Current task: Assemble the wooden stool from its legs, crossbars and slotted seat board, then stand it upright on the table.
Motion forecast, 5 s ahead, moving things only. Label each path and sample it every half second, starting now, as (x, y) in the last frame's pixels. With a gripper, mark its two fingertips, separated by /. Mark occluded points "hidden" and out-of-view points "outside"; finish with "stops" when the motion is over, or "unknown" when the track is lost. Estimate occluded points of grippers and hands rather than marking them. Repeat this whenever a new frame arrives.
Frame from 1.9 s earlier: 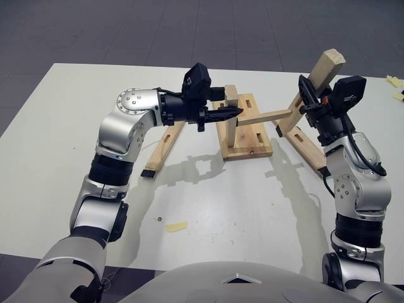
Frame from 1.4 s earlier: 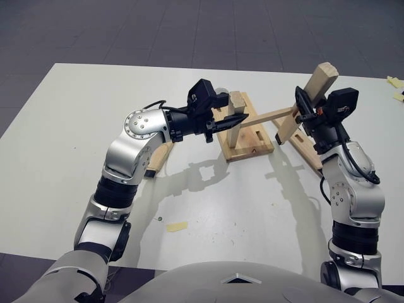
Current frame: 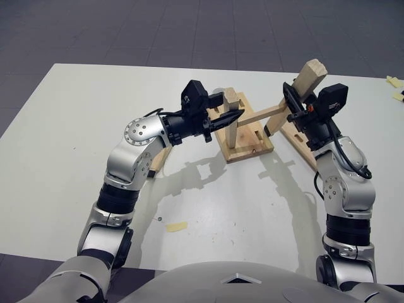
slotted wooden seat board: (241, 128) (239, 127) (237, 128) (237, 128) (238, 127) (237, 126) (227, 127) (222, 127) (217, 127) (214, 125) (212, 125)
wooden stool leg: (231, 117) (229, 118) (229, 118) (228, 118) (228, 117) (226, 117) (214, 117) (204, 116) (194, 115) (185, 111) (180, 109)
wooden stool leg: (295, 97) (293, 96) (291, 100) (288, 99) (285, 93) (285, 93) (274, 99) (267, 104) (260, 110) (254, 111) (248, 112)
short wooden crossbar: (261, 115) (259, 114) (258, 116) (258, 115) (256, 111) (255, 112) (243, 114) (235, 117) (226, 119) (219, 118) (214, 118)
left gripper: (235, 95)/(244, 110) (233, 96)/(242, 111) (234, 97)/(243, 112) (233, 96)/(242, 111) (231, 94)/(241, 110) (229, 90)/(242, 108) (216, 62)/(241, 86) (193, 34)/(229, 47) (170, 6)/(218, 8) (153, 0)/(211, 2) (137, 0)/(194, 0)
right gripper: (284, 83)/(300, 79) (282, 82)/(297, 78) (281, 87)/(295, 84) (279, 87)/(293, 84) (274, 82)/(288, 77) (273, 84)/(288, 79) (264, 82)/(278, 79) (261, 59)/(274, 58) (258, 36)/(270, 36) outside (236, 40)/(249, 43)

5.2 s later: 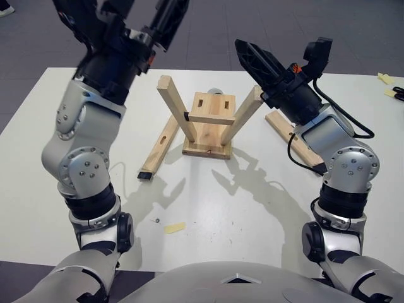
slotted wooden seat board: (211, 125) (212, 122) (213, 121) (218, 123) (241, 134) (247, 138) (251, 133) (256, 117) (278, 120) (279, 124) (263, 141)
wooden stool leg: (176, 108) (181, 106) (181, 105) (186, 103) (248, 126) (280, 134) (290, 128) (300, 105) (347, 97) (348, 98) (336, 106)
wooden stool leg: (244, 113) (249, 108) (247, 113) (252, 112) (293, 108) (310, 102) (316, 93) (306, 86) (317, 66) (313, 66) (289, 76)
short wooden crossbar: (210, 119) (214, 114) (214, 116) (218, 115) (269, 121) (292, 121) (300, 111) (302, 95) (326, 86) (325, 87) (306, 98)
wooden stool leg: (300, 143) (302, 144) (302, 144) (302, 144) (302, 144) (304, 143) (307, 140) (313, 133) (331, 129) stops
short wooden crossbar: hidden (310, 143) hidden (310, 143) (310, 143) hidden hidden (321, 137) hidden (345, 137) (345, 137)
left gripper: (136, 0)/(188, 0) (117, 0)/(169, 0) (117, 10)/(163, 10) (99, 41)/(144, 39) (192, 52)/(226, 85) (154, 21)/(195, 47) (136, 9)/(181, 27) (146, 13)/(189, 30) (149, 22)/(191, 39) (153, 32)/(193, 48) (153, 35)/(193, 52)
right gripper: (236, 40)/(249, 43) (280, 7)/(294, 7) (230, 34)/(242, 36) outside (349, 0)/(366, 0) (291, 84)/(313, 67) (271, 109)/(308, 74) (251, 27)/(319, 0) (288, 107)/(338, 105) (255, 123)/(293, 114) (248, 145)/(273, 127)

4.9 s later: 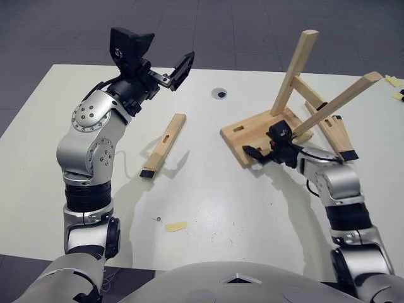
slotted wooden seat board: (266, 136) (252, 162) (246, 156) (236, 148) stops
wooden stool leg: (338, 104) (325, 118) (305, 103) (275, 86) stops
wooden stool leg: (295, 72) (268, 90) (247, 86) (217, 83) stops
short wooden crossbar: (310, 94) (289, 112) (272, 102) (245, 92) stops
wooden stool leg: (330, 129) (332, 129) (329, 128) (332, 129) (330, 129) (314, 135) stops
short wooden crossbar: (345, 137) hidden hidden (347, 138) (344, 136) (345, 138) (345, 138) (346, 139) (349, 138) (328, 40) (229, 35)
left gripper: (154, 34)/(194, 52) (149, 38)/(188, 54) (147, 35)/(187, 52) (152, 36)/(191, 53) (141, 40)/(181, 55) (141, 41)/(181, 56) (143, 43)/(182, 58) (145, 44)/(183, 61) (142, 44)/(180, 60) (156, 11)/(197, 15) (194, 0)/(239, 0)
right gripper: (243, 147)/(271, 128) (268, 135)/(277, 122) (270, 133)/(293, 118) (263, 125)/(297, 113) (350, 125)/(393, 120) (309, 140)/(346, 124) (328, 139)/(351, 138) (337, 139)/(352, 143) (342, 140)/(355, 143) (319, 50)/(339, 47) (232, 60)/(249, 50)

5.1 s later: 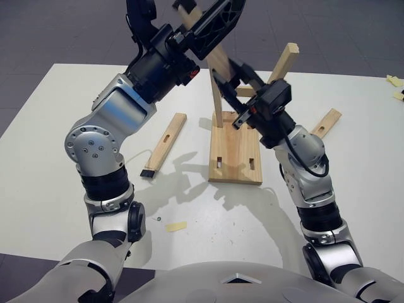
short wooden crossbar: (206, 42) (199, 54) (203, 48) (163, 78) (139, 105) (146, 112) (153, 119) (154, 122) (154, 124) stops
left gripper: (202, 0)/(247, 0) (215, 12)/(232, 10) (206, 17)/(220, 15) (159, 59)/(169, 58) (133, 91)/(142, 89) (140, 98)/(149, 98) (147, 106)/(156, 106) (149, 110)/(158, 109) (149, 112)/(158, 112) (150, 114)/(158, 114) (147, 116)/(159, 115)
right gripper: (213, 70)/(229, 59) (207, 82)/(222, 68) (211, 79)/(227, 65) (227, 90)/(252, 72) (237, 99)/(270, 77) (237, 99)/(274, 75) (237, 100)/(278, 74) (239, 96)/(282, 70) (242, 92)/(286, 65) (244, 88)/(290, 60) (244, 88)/(289, 60)

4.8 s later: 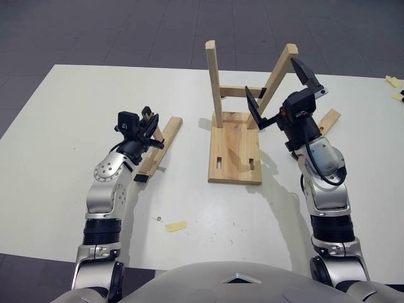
wooden stool leg: (159, 150) (156, 148) (155, 148) (155, 148) (155, 148) (155, 148) (155, 148) (155, 148) (159, 152) (177, 162) (177, 162)
short wooden crossbar: (153, 127) (150, 125) (148, 124) (148, 124) (148, 125) (148, 125) (148, 125) (146, 125) (153, 130) (188, 144) (181, 141)
left gripper: (150, 114)/(158, 114) (142, 117)/(159, 116) (128, 64)/(158, 62) (129, 52)/(163, 55) (131, 48)/(166, 53) (136, 54)/(170, 59) (133, 39)/(167, 43) (127, 41)/(161, 46) (123, 59)/(157, 68) (120, 48)/(159, 65) (151, 156)/(172, 181)
right gripper: (246, 86)/(292, 58) (242, 91)/(285, 64) (240, 95)/(282, 67) (240, 95)/(282, 69) (238, 96)/(280, 71) (238, 97)/(281, 72) (240, 98)/(283, 74) (242, 98)/(285, 75) (241, 99)/(283, 76) (233, 108)/(273, 86) (237, 116)/(278, 96)

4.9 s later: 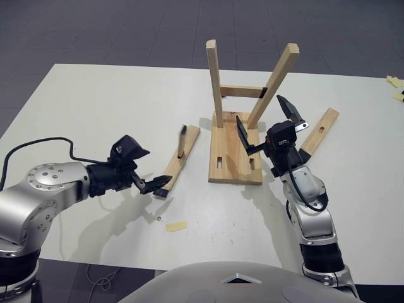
slotted wooden seat board: (234, 148) (234, 148) (234, 148) (243, 149) stops
wooden stool leg: (214, 83) (214, 83) (214, 83) (220, 84) stops
short wooden crossbar: (242, 92) (242, 92) (242, 92) (249, 92) stops
wooden stool leg: (177, 162) (177, 162) (172, 157) (174, 141) (168, 71) (189, 8) (250, 32) (270, 49) (283, 64) (314, 123) (311, 122)
short wooden crossbar: (182, 141) (177, 140) (173, 133) (173, 119) (152, 64) hidden (229, 9) (238, 34) (259, 48) (292, 113) (283, 119)
left gripper: (150, 152)/(172, 177) (157, 174)/(171, 196) (146, 167)/(153, 178) (146, 153)/(154, 163) (141, 96)/(155, 106) (156, 29)/(175, 48) (191, 64)/(202, 85) (196, 82)/(208, 103) (173, 83)/(195, 100) (80, 63)/(122, 57) (104, 73)/(146, 73)
right gripper: (237, 116)/(278, 95) (236, 117)/(277, 97) (238, 122)/(280, 106) (239, 120)/(281, 106) (256, 94)/(287, 92) (291, 29)/(303, 34) (297, 0)/(315, 0) (280, 0)/(300, 0) (288, 16)/(307, 16) (317, 95)/(333, 95) (307, 92)/(323, 92)

